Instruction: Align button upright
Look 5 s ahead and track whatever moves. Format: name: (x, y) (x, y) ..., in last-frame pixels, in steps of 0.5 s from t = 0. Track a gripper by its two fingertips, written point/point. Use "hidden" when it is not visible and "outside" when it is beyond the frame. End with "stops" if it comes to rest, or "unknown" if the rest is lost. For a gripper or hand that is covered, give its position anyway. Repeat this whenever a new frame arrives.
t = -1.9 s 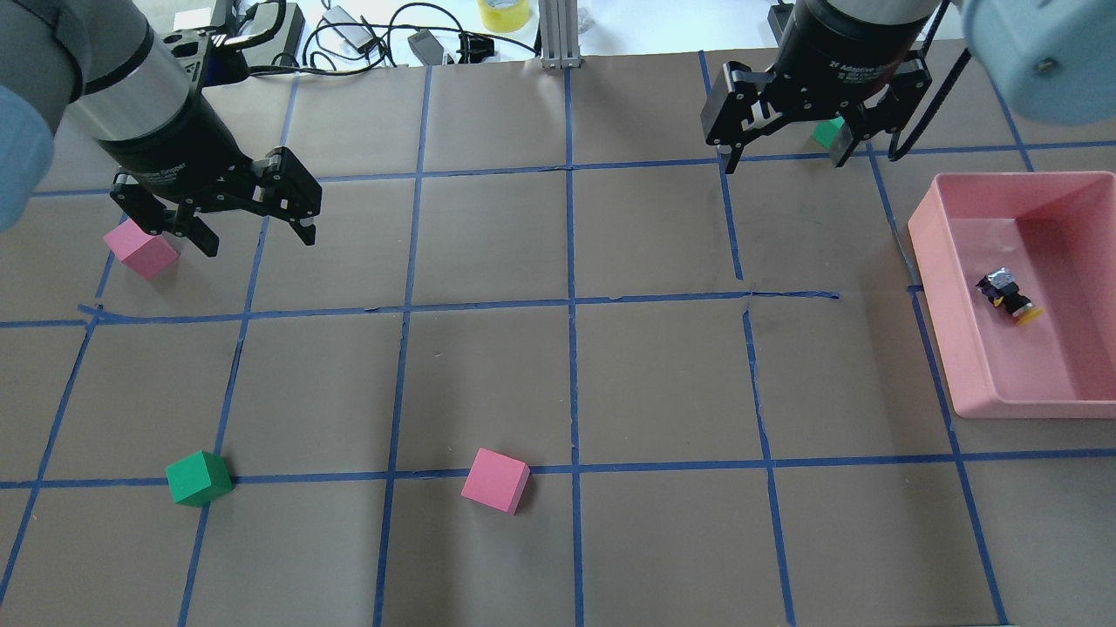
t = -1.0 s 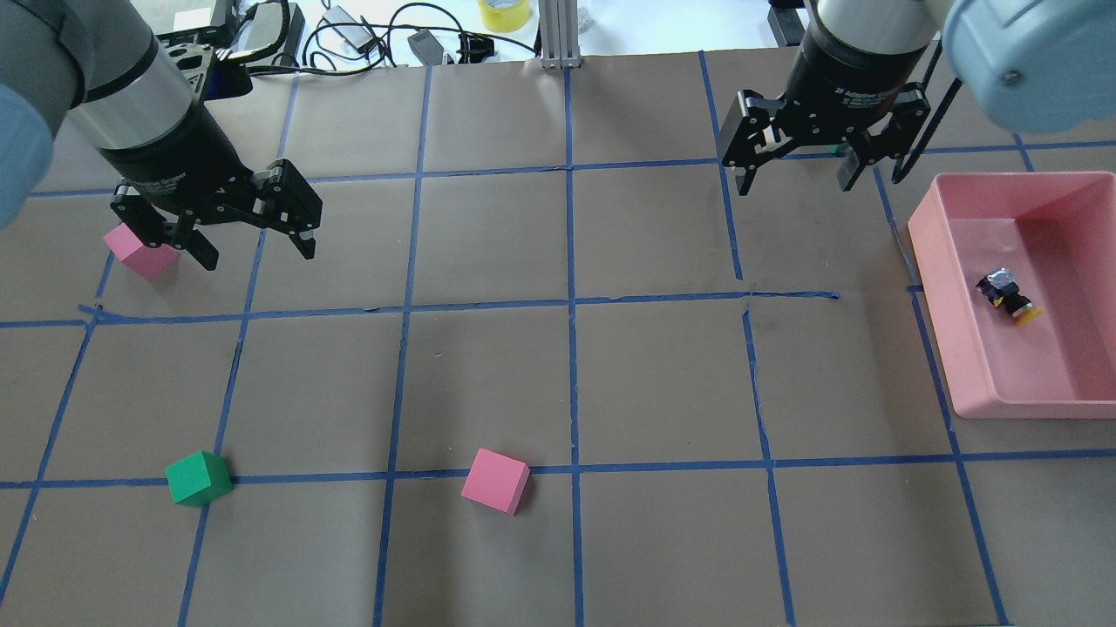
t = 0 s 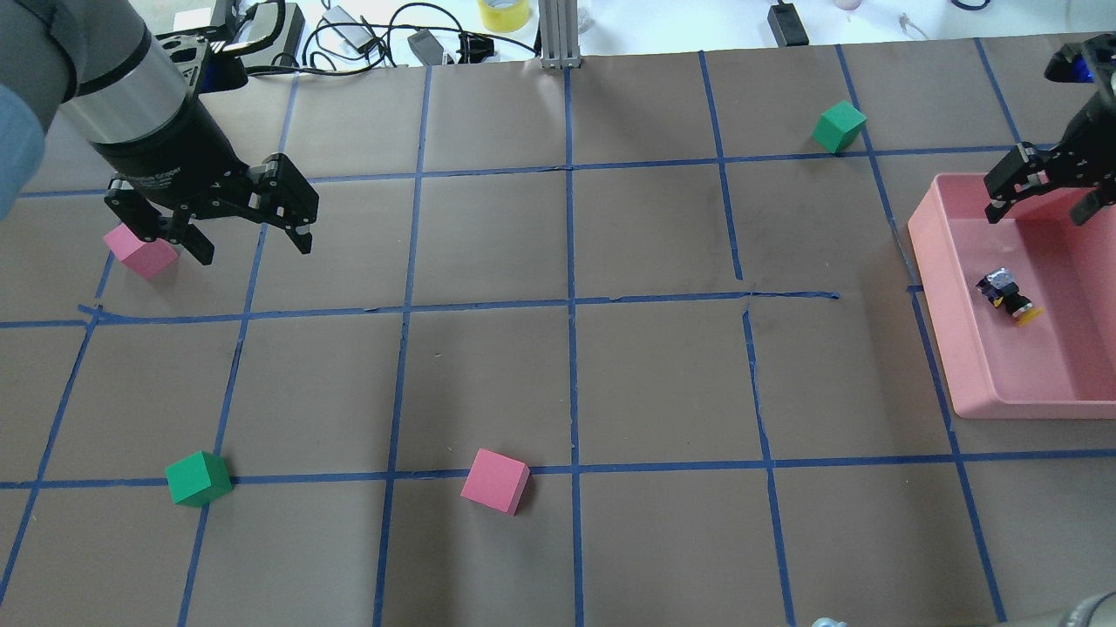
robot's right gripper: (993, 216)/(1072, 218) (1000, 253)/(1074, 252) (991, 264)/(1060, 261) (980, 265)/(1046, 261) (968, 265)/(1028, 255) (978, 272)/(1036, 258) (971, 286)/(1027, 271) (964, 293)/(1017, 277) (967, 293)/(1019, 276) (971, 297)/(1022, 276) (967, 302)/(1015, 281)

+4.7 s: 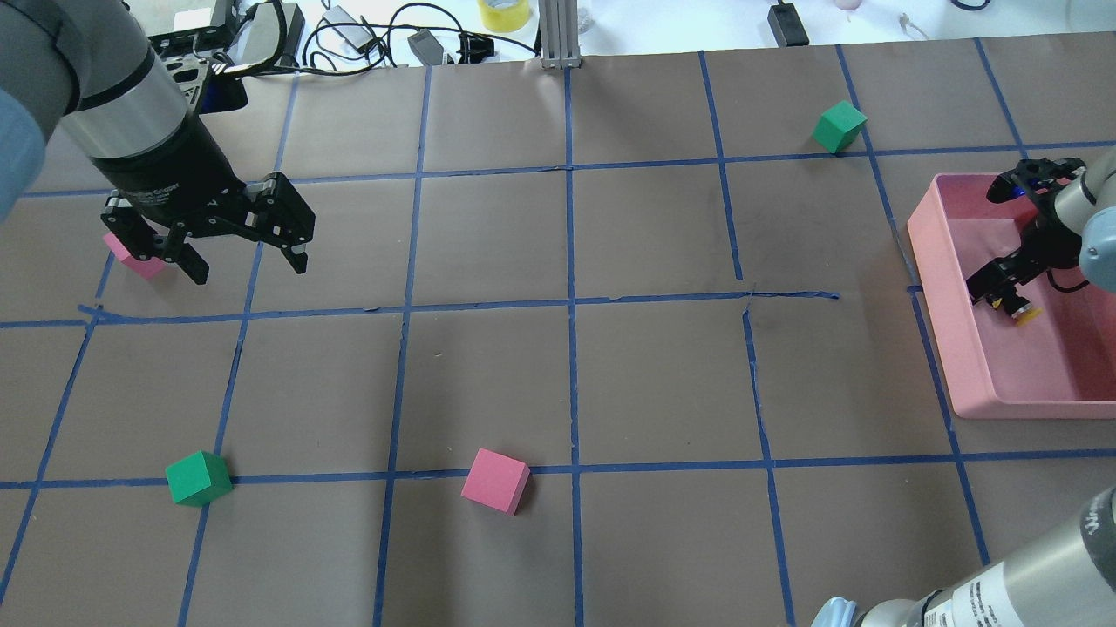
black push button with yellow cap: (1006, 298) (1005, 299) (1003, 301) (1003, 300) (1016, 291) (1044, 261) (1010, 228) (939, 202) (758, 218) (623, 256) (572, 288)
robot's right gripper: (969, 299)/(1020, 279) (967, 303)/(1015, 281) (967, 303)/(1014, 281) (980, 298)/(1001, 287) (989, 288)/(1010, 277) (1015, 255)/(1039, 244) (1010, 203)/(1038, 191) (915, 184)/(946, 177) (734, 202)/(765, 200) (602, 240)/(631, 238) (554, 274)/(581, 272)

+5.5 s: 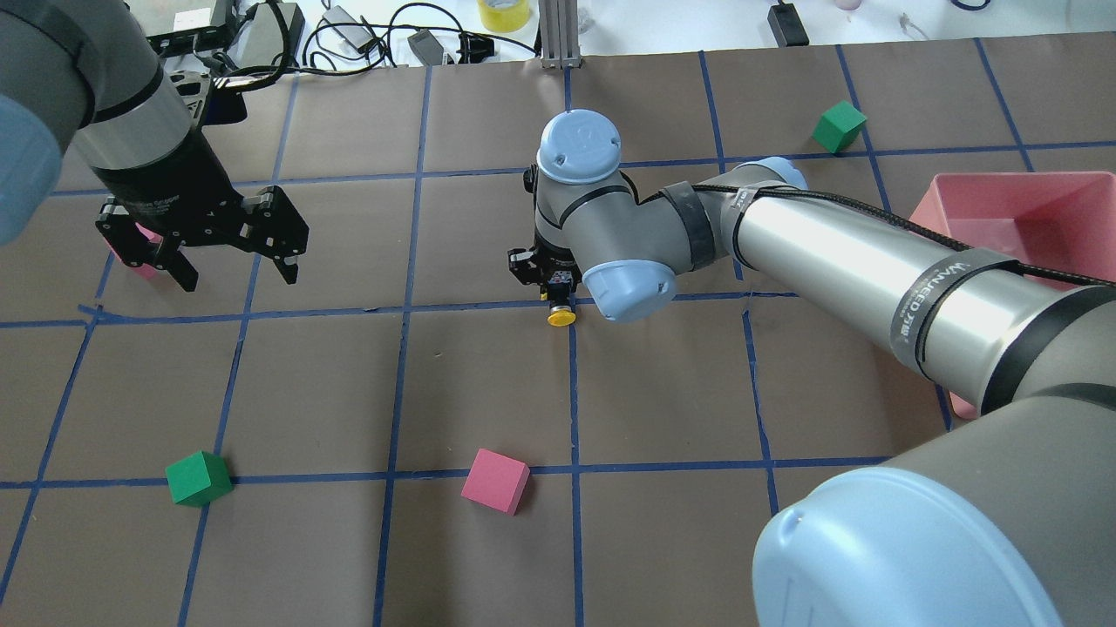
robot's left gripper: (198, 285)/(290, 277) (198, 285)/(290, 278) (196, 285)/(289, 278) (197, 285)/(290, 278) (209, 282)/(301, 274) (277, 277)/(361, 266) (384, 267)/(453, 263) (445, 282)/(511, 276) (495, 293)/(558, 286) (517, 310)/(577, 303) (527, 323)/(583, 314)
robot's right gripper: (545, 287)/(571, 285) (541, 295)/(584, 292) (545, 246)/(611, 242) (680, 162)/(765, 159) (796, 136)/(897, 129) (761, 159)/(859, 148) (741, 170)/(835, 160) (740, 176)/(833, 166) stops

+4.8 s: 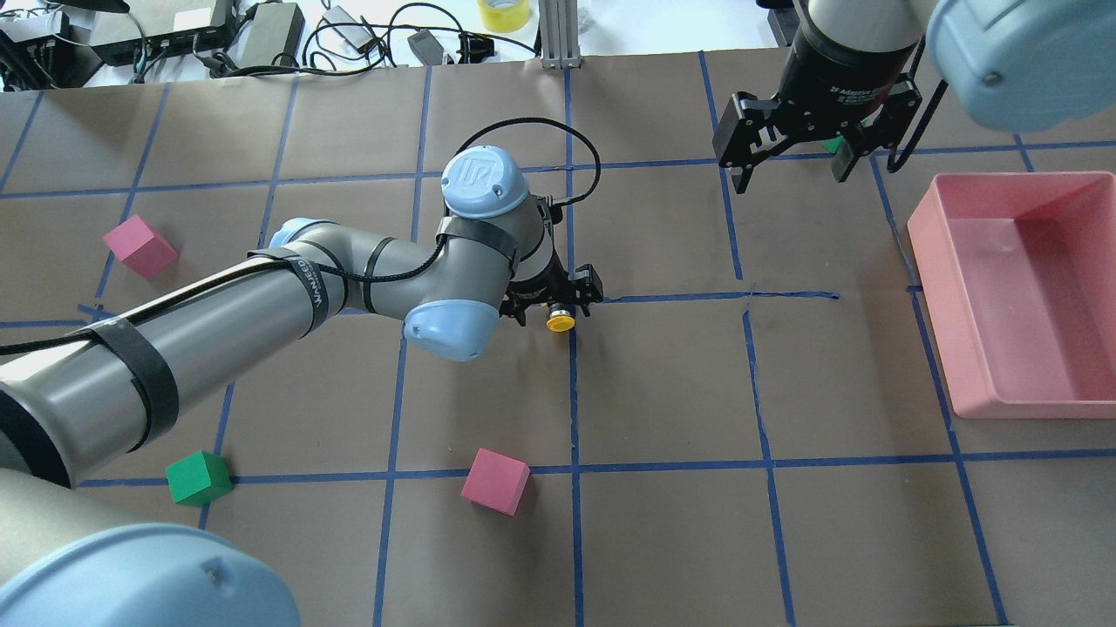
robot's left gripper: (524, 319)/(582, 310) (542, 330)/(584, 323) (557, 338)/(583, 332) (556, 338)/(581, 326) (588, 317)/(604, 292) (574, 304)/(581, 275) (570, 296)/(571, 267) (571, 310)/(572, 281) (572, 318)/(573, 290) (572, 324)/(573, 295) (572, 328)/(573, 299)

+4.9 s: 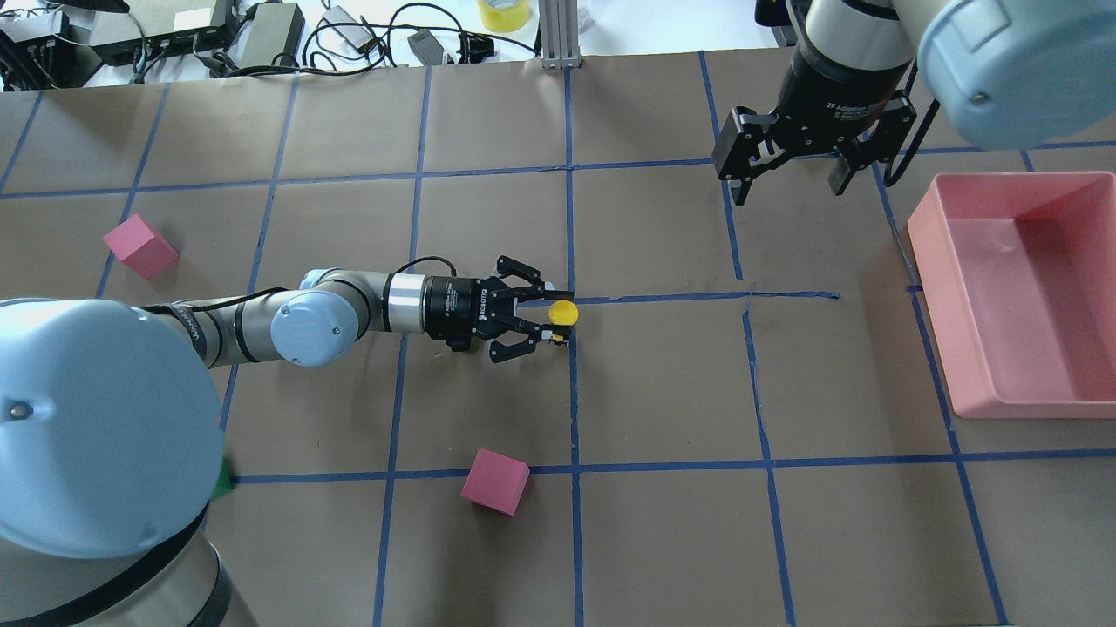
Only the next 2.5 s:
robot's left gripper: (572, 327)/(573, 299) (563, 338)/(567, 282) (526, 288)/(540, 225) (424, 239)/(463, 178) (262, 216)/(338, 194) (206, 206)/(297, 192)

